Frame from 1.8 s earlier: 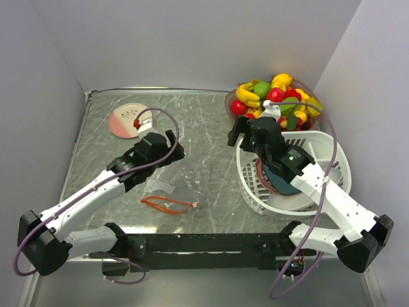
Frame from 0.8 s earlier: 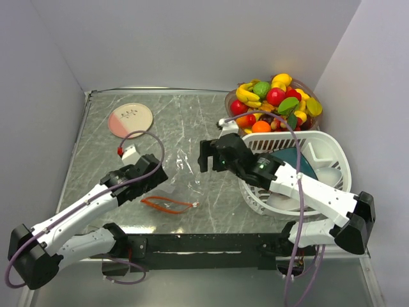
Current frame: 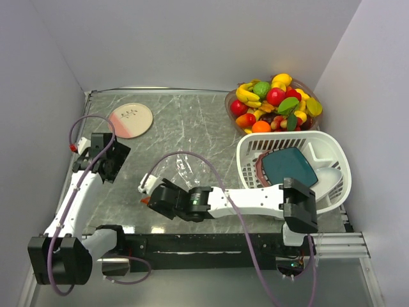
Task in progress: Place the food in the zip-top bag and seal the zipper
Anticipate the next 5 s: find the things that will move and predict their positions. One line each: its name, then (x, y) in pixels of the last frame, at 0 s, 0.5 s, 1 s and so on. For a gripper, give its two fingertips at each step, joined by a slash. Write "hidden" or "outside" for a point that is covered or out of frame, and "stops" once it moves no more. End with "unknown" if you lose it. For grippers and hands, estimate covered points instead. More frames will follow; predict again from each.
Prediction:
clear zip-top bag with orange zipper: (178, 183) (176, 182) (175, 155) (170, 143) (164, 137) (161, 134) (168, 139) (174, 138) (179, 138) (182, 138) (183, 138)
robot's left gripper: (116, 172)/(127, 152) (114, 171)/(126, 151) (118, 163)/(131, 147) (137, 145)/(148, 136) (140, 140)/(152, 132) (134, 134)/(134, 134) (155, 134)/(155, 134) (167, 134)/(167, 134) (178, 133)/(178, 133) (181, 135)/(181, 135) (182, 135)/(182, 135)
robot's right gripper: (166, 206)/(173, 194) (163, 201)/(167, 194) (168, 147)/(168, 147) (166, 128)/(166, 128) (164, 130)/(164, 130) (179, 128)/(179, 128) (179, 133)/(179, 133) (192, 124)/(205, 124) (243, 96)/(257, 101) (259, 111)/(275, 116) (255, 123)/(272, 127)

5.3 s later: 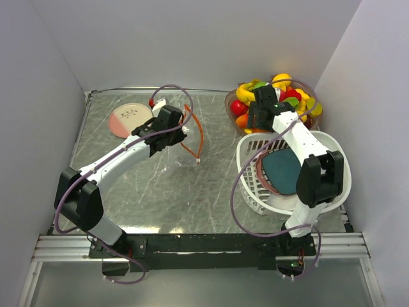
clear zip-top bag with orange zipper: (183, 138) (183, 138) (183, 138) (186, 138) (188, 137) (193, 137) (199, 136) (200, 135) (200, 135) stops
orange: (261, 129) (261, 129) (263, 126) (263, 118) (238, 119) (203, 124) (204, 127) (198, 148) (198, 151) (200, 148) (202, 146)
robot's left gripper: (182, 135)/(182, 135) (182, 135)/(182, 135) (182, 136)/(182, 136) (185, 135)/(185, 135) (187, 135)/(187, 135) (191, 130)/(191, 130) (195, 131)/(195, 131) (196, 130)/(196, 130) (195, 130)/(195, 130) (189, 132)/(191, 131) (177, 127)/(181, 126)
robot's right gripper: (253, 127)/(271, 130) (254, 128)/(269, 130) (256, 124)/(272, 127) (259, 113)/(275, 117) (224, 114)/(241, 116) (197, 121)/(212, 124) (198, 122)/(215, 125) (198, 122)/(217, 124) (212, 120)/(226, 121) (208, 128)/(210, 128) (208, 127)/(208, 127)

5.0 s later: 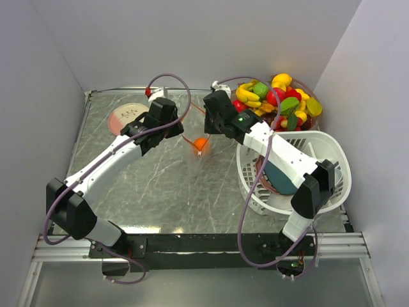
clear zip-top bag with orange zipper: (197, 134) (192, 135) (188, 137) (192, 138) stops
orange: (201, 146) (193, 149) (184, 152) stops
red lychee bunch with leaf: (286, 123) (286, 123) (286, 123) (286, 123) (286, 123) (286, 123) (286, 123) (286, 122) (287, 121) (288, 117) (280, 113)
robot's left gripper: (177, 128)/(182, 126) (163, 120)/(163, 120) (173, 131)/(173, 131) (183, 129)/(183, 129) (185, 130)/(185, 130) stops
robot's right gripper: (208, 127)/(208, 127) (201, 124)/(201, 124) (201, 125)/(217, 124) (268, 105)/(287, 112) (292, 110)/(303, 116) (291, 105)/(300, 110) (293, 105)/(296, 107) (296, 105)/(297, 105) (298, 101)/(299, 102) (303, 93)/(303, 93) (297, 86)/(298, 87)

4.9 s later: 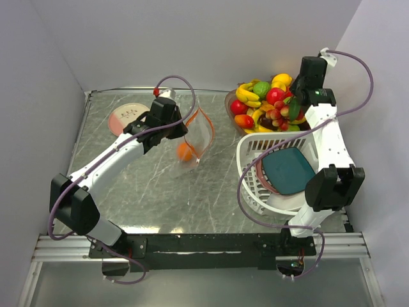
clear zip-top bag with orange zipper: (194, 139) (194, 139) (194, 139) (194, 139) (197, 140) (197, 141) (197, 143) (197, 143) (199, 142) (200, 139) (202, 137)
orange: (185, 152) (185, 152) (185, 152) (185, 152) (186, 152) (186, 152) (187, 152) (187, 152) (188, 150) (187, 147) (187, 143)
red lychee bunch with leaf: (283, 114) (267, 111) (230, 111) (211, 123) (210, 129) (207, 133) (206, 135) (206, 136) (205, 138) (202, 143) (199, 147)
robot's left gripper: (187, 129)/(187, 129) (188, 128)/(188, 128) (189, 127)/(189, 127) (190, 127)/(190, 127) (189, 127)/(189, 127) (190, 127)/(190, 127) (189, 127)/(189, 127) (191, 126)/(191, 126) (194, 124)/(194, 124) (191, 124)/(191, 124) (188, 117)/(188, 117)
robot's right gripper: (298, 87)/(299, 88) (279, 81)/(279, 81) (237, 75)/(238, 75) (210, 95)/(211, 95) (215, 100)/(216, 100) (210, 105)/(210, 105) (204, 106)/(205, 107) (204, 107)/(205, 107) (204, 110)/(208, 110) (203, 105)/(220, 106) (260, 93)/(275, 99)

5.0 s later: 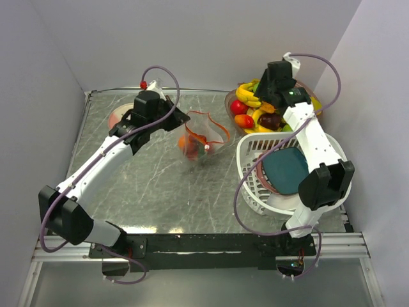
red lychee bunch with leaf: (199, 147) (195, 155) stops
yellow-orange ginger root: (268, 107) (268, 108) (267, 109) (266, 110) (267, 112) (269, 112) (271, 112) (273, 114) (275, 113) (264, 112) (228, 116)
red apple: hidden (276, 96) (274, 96) (272, 95) (269, 97) (268, 97) (270, 97) (271, 101) (268, 101) (268, 101) hidden
robot's right gripper: (260, 93)/(275, 99) (270, 103)/(281, 111) (267, 106)/(274, 114) (267, 108)/(269, 110) (268, 113)/(270, 115) (270, 113)/(272, 115) (274, 113)/(275, 115) (275, 116)/(277, 118) (277, 114)/(279, 116) (268, 115)/(270, 116) (231, 121)/(234, 121)

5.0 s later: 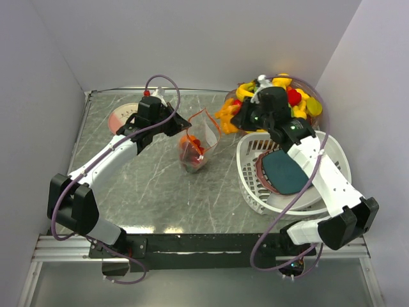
yellow-orange ginger root: (229, 116) (207, 128) (201, 135) stops
green starfruit: (286, 112) (286, 112) (286, 112) (286, 112) (286, 112) (286, 112) (287, 114) (287, 115) (287, 114) (278, 110) (253, 106)
robot's right gripper: (231, 121)/(234, 121) (211, 132)/(214, 131) (199, 130)/(210, 129) (212, 126)/(228, 125) (266, 105)/(282, 111) (275, 105)/(293, 107) (279, 109)/(297, 110) (282, 112)/(293, 112) (283, 111)/(294, 112) (287, 103)/(297, 106) (247, 98)/(259, 100)

